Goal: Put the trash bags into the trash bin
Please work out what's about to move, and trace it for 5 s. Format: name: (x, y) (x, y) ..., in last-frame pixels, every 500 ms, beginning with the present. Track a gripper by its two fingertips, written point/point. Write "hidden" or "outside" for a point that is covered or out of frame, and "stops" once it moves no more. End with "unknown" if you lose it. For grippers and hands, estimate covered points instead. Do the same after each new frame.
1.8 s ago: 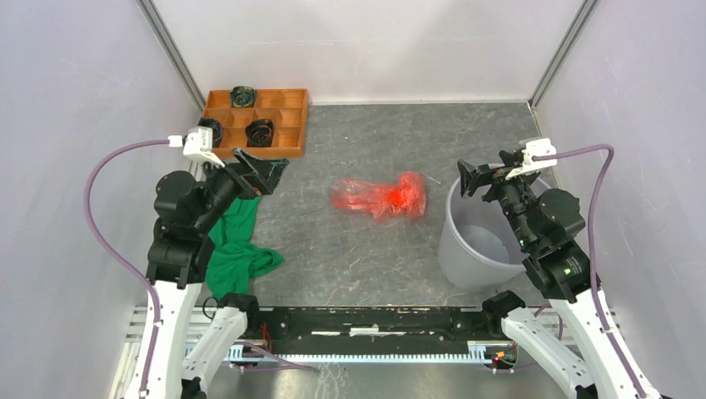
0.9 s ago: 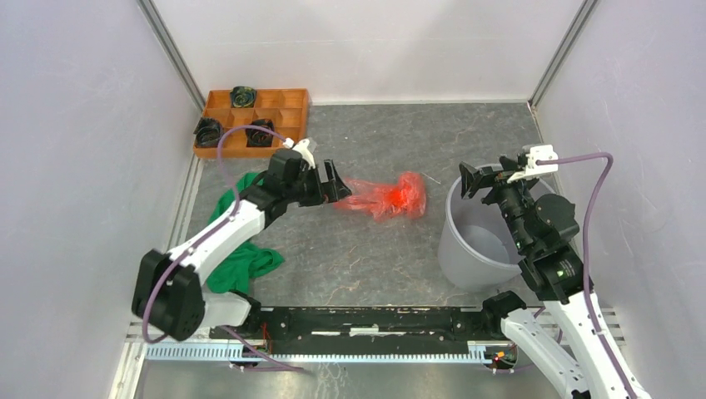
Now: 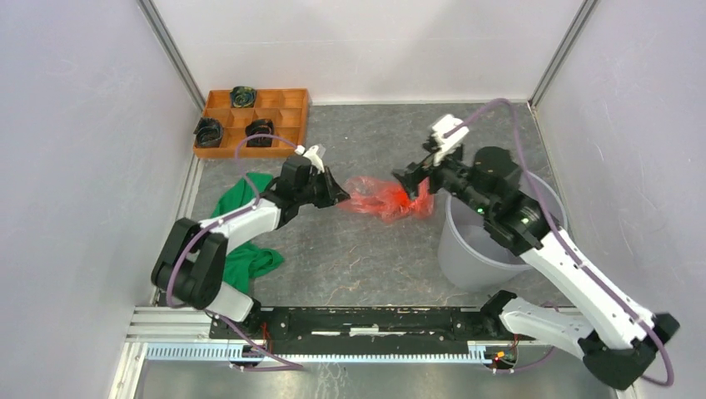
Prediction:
red plastic trash bag: (387, 197) (386, 197) (386, 197) (364, 206) (343, 201) (354, 214) (365, 224) (370, 222) (370, 216) (364, 208) (359, 201)
robot's left gripper: (349, 196)/(349, 196) (313, 199)/(321, 198) (274, 210)/(297, 203) (272, 215)/(296, 209) (283, 212)/(301, 209) (290, 212)/(304, 205) (294, 232)/(309, 225) (311, 243)/(323, 239) (316, 243)/(327, 240) (300, 225)/(315, 220) (314, 228)/(325, 221)
robot's right gripper: (391, 171)/(420, 146) (367, 202)/(391, 178) (379, 200)/(399, 181) (379, 194)/(379, 194) (371, 177)/(371, 177) (370, 189)/(370, 189) (375, 184)/(375, 184) (375, 178)/(375, 178) (371, 163)/(371, 163) stops

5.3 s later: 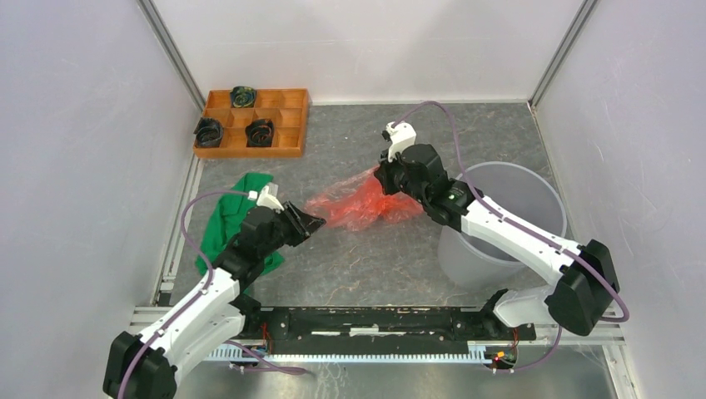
red plastic trash bag: (363, 203) (364, 203) (364, 204) (355, 179) (329, 113) (320, 155) (321, 194) (302, 216) stops
robot's left gripper: (319, 223)/(323, 220) (313, 198)/(313, 198) (307, 214)/(320, 205) (304, 175)/(304, 175) (265, 138)/(265, 138) (271, 170)/(271, 170) (260, 188)/(260, 188) (251, 170)/(251, 170) (266, 180)/(266, 180) stops
robot's right gripper: (376, 172)/(376, 172) (377, 183)/(377, 183) (378, 182)/(378, 182) (374, 173)/(374, 173) (390, 143)/(390, 143) (370, 175)/(370, 175) (374, 201)/(374, 201) (369, 213)/(376, 203) (334, 209)/(350, 180) (357, 219)/(376, 190) (331, 213)/(350, 176)

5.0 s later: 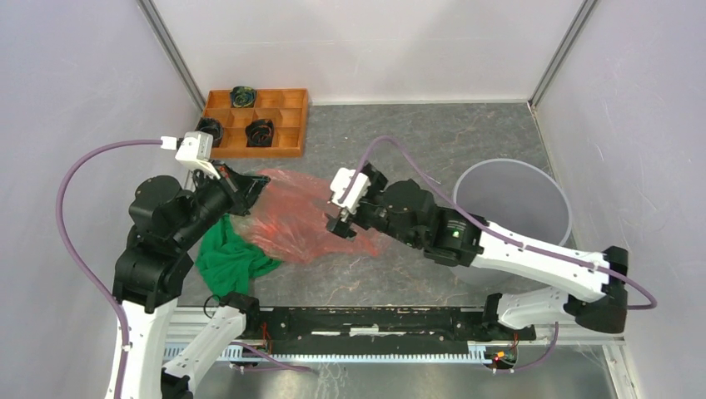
red plastic trash bag: (302, 219) (303, 220) (323, 213) (341, 211) (343, 210) (343, 202) (348, 163) (345, 150) (349, 187) (356, 203) (358, 207)
robot's left gripper: (269, 176)/(269, 176) (272, 177)/(272, 177) (264, 167)/(294, 164) (297, 216)/(311, 213) (317, 216)/(335, 211) (338, 215)/(339, 214) (307, 111)/(307, 111) (296, 202)/(296, 202) (293, 205)/(293, 205) (287, 221)/(303, 215) (305, 217)/(313, 215)
robot's right gripper: (327, 213)/(346, 176) (323, 181)/(331, 169) (358, 163)/(358, 163) (377, 168)/(377, 168) (377, 170)/(377, 170) (382, 170)/(382, 170) (402, 131)/(402, 131) (389, 182)/(389, 182) (382, 191)/(382, 191) (393, 202)/(393, 202) (388, 190)/(388, 190)

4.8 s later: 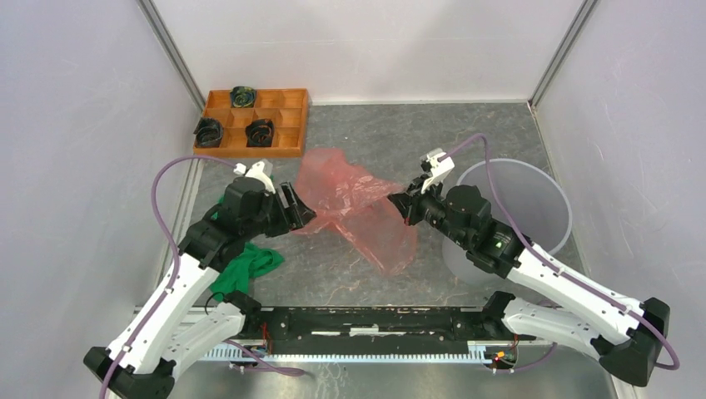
red plastic trash bag: (359, 208) (357, 205) (344, 202) (337, 205) (335, 207) (331, 201) (324, 194) (302, 186) (278, 199) (264, 205) (262, 197)
grey trash bin: (507, 220) (507, 220) (507, 220) (507, 220) (506, 220) (506, 220) (497, 214) (440, 184) (397, 193) stops
robot's left gripper: (294, 220)/(314, 214) (309, 195)/(309, 195) (277, 173)/(277, 173) (285, 169)/(285, 169) (290, 168)/(290, 168) (291, 150)/(291, 150) (283, 135)/(283, 135) (240, 128)/(240, 128) (233, 130)/(233, 130) (217, 129)/(217, 129) (195, 124)/(195, 124)
robot's right gripper: (388, 194)/(388, 194) (390, 192)/(390, 191) (384, 203)/(389, 199) (380, 184)/(405, 167) (431, 196)/(468, 181) (435, 221)/(469, 203) (443, 215)/(458, 205) (395, 201)/(397, 199) (364, 219)/(369, 211) (345, 202)/(368, 170) (291, 186)/(306, 157)

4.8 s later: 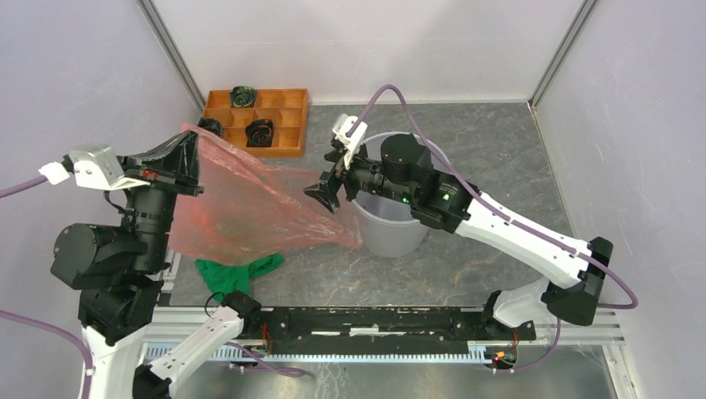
red plastic trash bag: (256, 204) (275, 183) (342, 157) (383, 147) (414, 146) (422, 151) (429, 154) (425, 143) (407, 138) (409, 140) (415, 142)
robot's left gripper: (197, 124)/(197, 124) (187, 108)/(187, 108) (293, 54)/(293, 54) (332, 46)/(332, 46) (350, 54)/(350, 54) (355, 64)/(355, 64) (361, 70)/(361, 70) (353, 64)/(353, 64) (333, 83)/(333, 83) (315, 83)/(336, 82) (295, 157)/(314, 178)
robot's right gripper: (305, 189)/(324, 157) (295, 152)/(295, 152) (446, 83)/(446, 83) (480, 93)/(480, 93) (508, 87)/(508, 87) (514, 88)/(514, 88) (525, 85)/(525, 85) (516, 48)/(516, 48) (475, 60)/(475, 60) (463, 58)/(463, 58) (466, 65)/(466, 65)

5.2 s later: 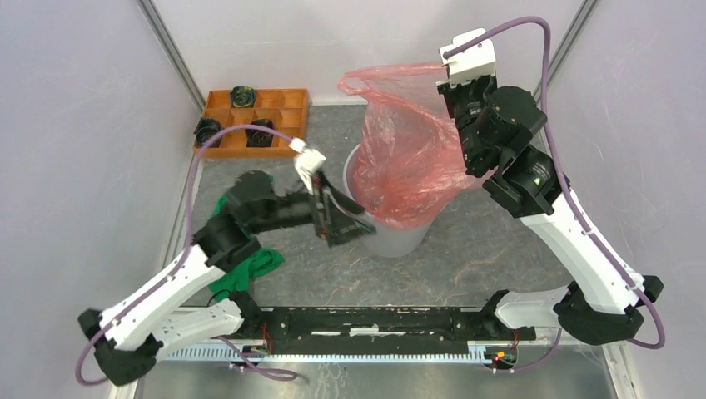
red plastic trash bag: (413, 143) (417, 141) (408, 152) (406, 165) (404, 169) (402, 169) (398, 166) (390, 165) (390, 183) (382, 199) (384, 205)
robot's left gripper: (366, 211)/(375, 228) (399, 190)/(419, 198) (383, 193)/(410, 205) (365, 170)/(391, 184) (409, 163)/(432, 161) (414, 153)/(430, 149) (406, 148)/(406, 148) (364, 155)/(364, 155) (342, 194)/(342, 194) (343, 204)/(343, 204) (341, 206)/(341, 206)
robot's right gripper: (463, 65)/(463, 65) (459, 70)/(459, 70) (444, 92)/(444, 92) (437, 108)/(437, 108) (433, 110)/(433, 110) (439, 109)/(439, 109) (441, 109)/(441, 109) (436, 113)/(436, 113) (425, 158)/(450, 146) (413, 207)/(441, 190) (412, 214)/(434, 195)

